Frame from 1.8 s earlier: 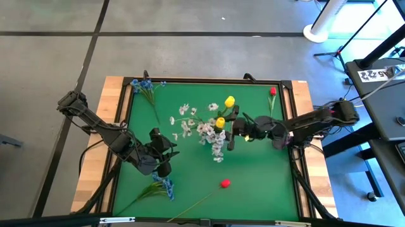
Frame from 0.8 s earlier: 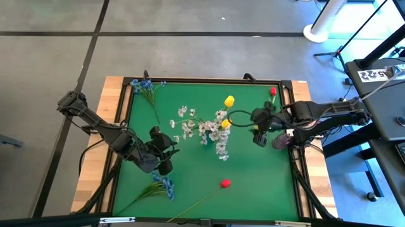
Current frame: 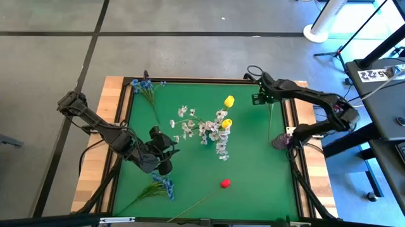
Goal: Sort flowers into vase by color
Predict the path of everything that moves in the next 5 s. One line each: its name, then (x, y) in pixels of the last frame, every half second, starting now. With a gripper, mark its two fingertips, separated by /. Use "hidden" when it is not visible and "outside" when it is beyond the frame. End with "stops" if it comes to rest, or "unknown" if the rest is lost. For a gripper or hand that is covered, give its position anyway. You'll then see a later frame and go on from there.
red tulip with leaves: (271, 111) (271, 112) (262, 121) (257, 125) (257, 123) (259, 121) (264, 112) (296, 110) (304, 111) stops
robot's left gripper: (177, 144)/(179, 150) (176, 144)/(178, 150) (176, 145)/(178, 151) (176, 145)/(178, 151) (176, 145)/(178, 151) (176, 145)/(178, 151) (177, 144)/(179, 150) (177, 144)/(179, 150) (181, 138)/(183, 144) stops
robot's right gripper: (262, 99)/(269, 98) (268, 103)/(272, 102) (260, 114)/(261, 114) (253, 116)/(258, 114) (252, 116)/(258, 115) (251, 109)/(252, 109) (259, 105)/(259, 104) (290, 106)/(290, 105) (304, 108)/(304, 108) (302, 109)/(302, 108) (301, 111)/(301, 111)

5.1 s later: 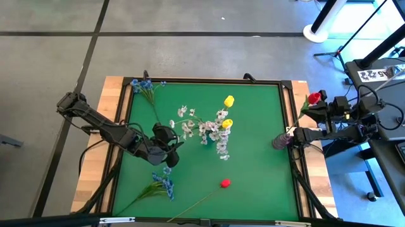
red tulip with leaves: (303, 113) (300, 116) (297, 119) (294, 122) (286, 123) (278, 125) (272, 127) (271, 125) (271, 122) stops
purple glass vase: (280, 142) (280, 143) (280, 144) (280, 145) (272, 144) (264, 142) (259, 141) stops
robot's left gripper: (181, 137)/(184, 142) (181, 134)/(184, 139) (181, 134)/(184, 139) (182, 133)/(185, 138) (182, 133)/(185, 138) (182, 133)/(185, 138) (182, 138)/(185, 144) (184, 164)/(183, 171) (194, 173)/(194, 179) (210, 180)/(211, 187) (217, 186)/(218, 192)
robot's right gripper: (301, 111)/(301, 111) (305, 112)/(305, 111) (302, 113)/(302, 113) (293, 120)/(293, 119) (283, 123)/(283, 122) (277, 123)/(277, 123) (271, 127)/(271, 124) (271, 128)/(270, 121) (277, 127)/(277, 119) (286, 112)/(288, 104) (288, 103)/(292, 96)

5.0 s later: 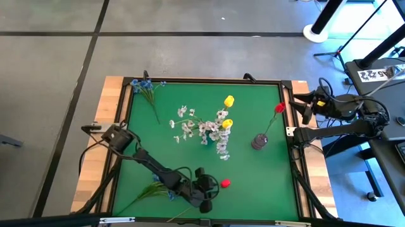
long-stemmed red tulip: (202, 200) (202, 192) (201, 182) (207, 181) (216, 171) (223, 151) (225, 153) (229, 151) (247, 143) (265, 136) (276, 114)
robot's left gripper: (217, 186)/(218, 192) (219, 185)/(220, 191) (215, 177)/(215, 177) (218, 183)/(218, 183) (228, 156)/(228, 156) (232, 149)/(232, 149) (227, 153)/(227, 154) (231, 150)/(231, 151) (230, 150)/(230, 155) (209, 195)/(207, 204) (193, 208)/(190, 216)
robot's right gripper: (288, 103)/(292, 96) (292, 89)/(295, 84) (287, 101)/(287, 92) (281, 118)/(277, 106) (266, 142)/(260, 129) (240, 156)/(238, 142) (227, 156)/(226, 142) (222, 151)/(222, 143) (228, 149)/(228, 149) (263, 140)/(263, 139) (276, 114)/(276, 113)

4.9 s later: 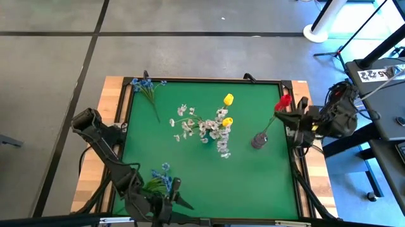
long-stemmed red tulip: (276, 115) (277, 112) (272, 118) (260, 130) stops
blue flower bunch: (152, 189) (152, 189) (152, 189) (152, 189) (153, 189) (170, 201) (203, 200) (220, 192) (240, 174) (270, 151) (280, 128)
robot's left gripper: (194, 209)/(191, 217) (192, 207)/(189, 214) (176, 198)/(175, 205) (145, 186)/(148, 191) (146, 187)/(148, 192) (164, 199)/(164, 200) (202, 198)/(202, 198) (220, 184)/(220, 185) (214, 181)/(214, 189) (195, 188)/(195, 196) (199, 177)/(200, 186)
robot's right gripper: (275, 116)/(275, 116) (278, 112)/(278, 112) (273, 119)/(273, 118) (268, 132)/(269, 123) (270, 138)/(269, 126) (264, 149)/(264, 135) (231, 186)/(232, 172) (215, 196)/(215, 181) (215, 185)/(215, 184) (264, 153)/(264, 152) (271, 130)/(271, 129)

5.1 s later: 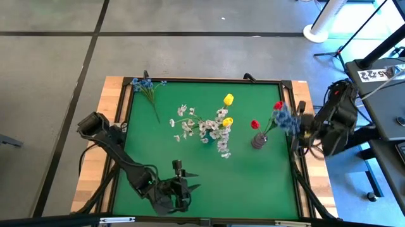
blue flower bunch: (280, 124) (275, 119) (269, 128) (268, 129) (267, 131) (265, 133) stops
blue flower bunch: (149, 96) (149, 96) (149, 96) (149, 96) (149, 96) (148, 96) (151, 95) (164, 91) (171, 97) (155, 115) (178, 120)
robot's left gripper: (199, 176)/(200, 184) (196, 174)/(198, 183) (168, 143)/(172, 149) (157, 118)/(163, 122) (150, 105)/(156, 105) (147, 100)/(153, 99) (148, 104)/(149, 104) (164, 96)/(164, 96) (172, 110)/(172, 110) (156, 118)/(156, 118) (172, 126)/(172, 127)
robot's right gripper: (272, 123)/(273, 123) (270, 119)/(270, 118) (264, 128)/(266, 123) (267, 133)/(269, 122) (268, 136)/(270, 125) (267, 137)/(270, 126) (269, 138)/(272, 126) (271, 140)/(273, 129) (273, 148)/(276, 137) (265, 171)/(265, 161) (264, 175)/(261, 163)

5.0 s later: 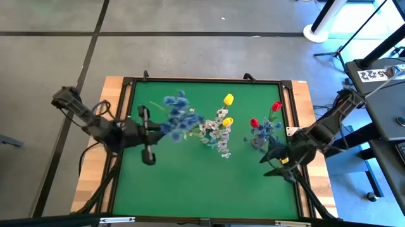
long-stemmed red tulip: (257, 129) (257, 129) (257, 129) (257, 129) (257, 129) (257, 129) (257, 129) (257, 129) (257, 131) (256, 134) (256, 137)
blue flower bunch: (178, 120) (187, 153) (215, 161) (226, 151) (237, 141) (265, 136) (280, 141) (285, 125) (282, 124) (276, 131) (274, 136)
robot's left gripper: (172, 126)/(172, 127) (185, 154)/(185, 155) (208, 162)/(208, 163) (220, 155)/(220, 156) (226, 150)/(226, 153) (205, 159)/(205, 171) (184, 173)/(184, 183) (184, 168)/(185, 177) (187, 164)/(188, 173) (186, 163)/(187, 172) (178, 155)/(178, 164)
robot's right gripper: (264, 175)/(261, 163) (252, 192)/(244, 176) (231, 166)/(230, 149) (228, 167)/(226, 148) (222, 151)/(222, 138) (238, 142)/(238, 141) (273, 145)/(272, 144) (276, 126)/(276, 126) (272, 124)/(272, 124) (266, 132)/(266, 131) (270, 135)/(271, 124)

